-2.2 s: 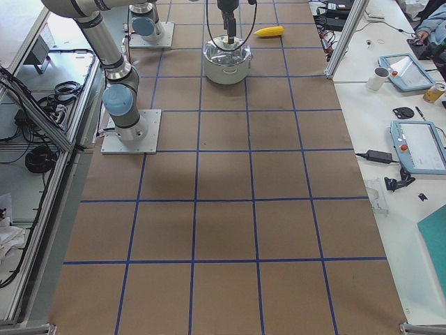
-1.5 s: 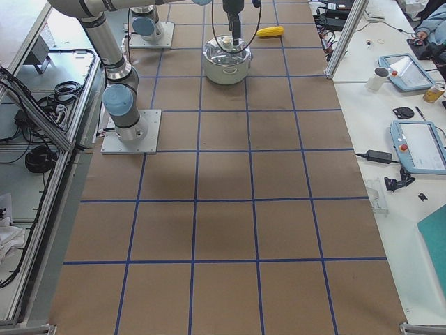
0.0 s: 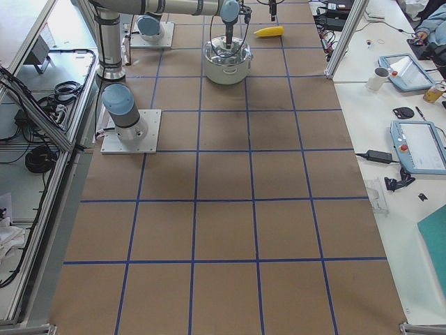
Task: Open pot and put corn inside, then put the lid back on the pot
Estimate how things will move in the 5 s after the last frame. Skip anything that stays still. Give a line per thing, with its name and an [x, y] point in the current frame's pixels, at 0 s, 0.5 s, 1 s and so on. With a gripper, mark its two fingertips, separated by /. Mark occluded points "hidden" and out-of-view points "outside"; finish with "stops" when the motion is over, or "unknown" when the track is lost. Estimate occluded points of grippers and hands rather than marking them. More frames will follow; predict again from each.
glass pot lid: [227, 50] [228, 49] [229, 48] [237, 59] [245, 69] [250, 77] stops
yellow corn cob: [270, 31] [270, 31] [270, 31] [270, 21] [270, 11] [265, 9] [251, 22] [237, 35] [231, 44] [230, 51] [229, 59]
robot's left gripper: [270, 14]/[273, 21] [270, 24]/[272, 31] [268, 30]/[270, 37] [270, 31]/[271, 34] [271, 16]/[273, 19] [266, 10]/[268, 12] [259, 21]/[261, 24] [244, 38]/[245, 41] [231, 47]/[232, 50] [227, 48]/[228, 52] [227, 47]/[228, 54]
robot's right gripper: [229, 37]/[229, 48] [228, 39]/[228, 48] [230, 37]/[230, 44] [243, 34]/[243, 41] [252, 53]/[254, 61] [252, 65]/[254, 74] stops

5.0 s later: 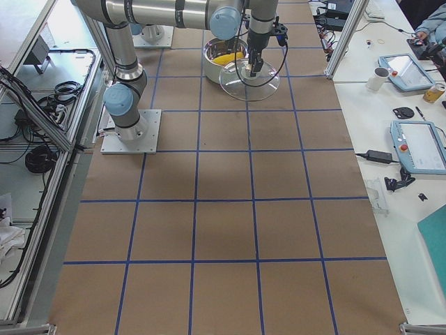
glass pot lid: [249, 80] [249, 79] [247, 72] [244, 58] [239, 48] [231, 42] [229, 45] [228, 48] stops
robot's left gripper: [227, 47]/[228, 54] [228, 40]/[230, 50] [246, 9]/[248, 18] outside outside outside outside stops
robot's right gripper: [251, 67]/[253, 75] [250, 67]/[253, 75] [251, 64]/[253, 72] [248, 49]/[249, 56] [240, 33]/[240, 40] [233, 33]/[233, 39] [230, 37]/[229, 43] [230, 38]/[229, 44] stops

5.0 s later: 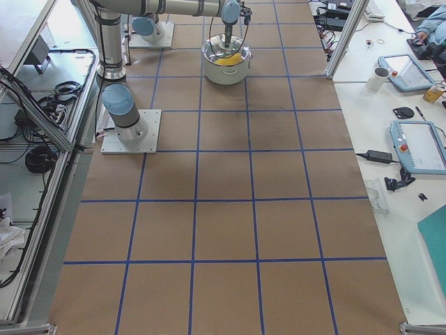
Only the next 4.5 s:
robot's right gripper: [227, 40]/[227, 46] [229, 40]/[228, 46] [232, 34]/[231, 46] [240, 30]/[242, 42] [236, 27]/[240, 40] [238, 33]/[243, 47] stops

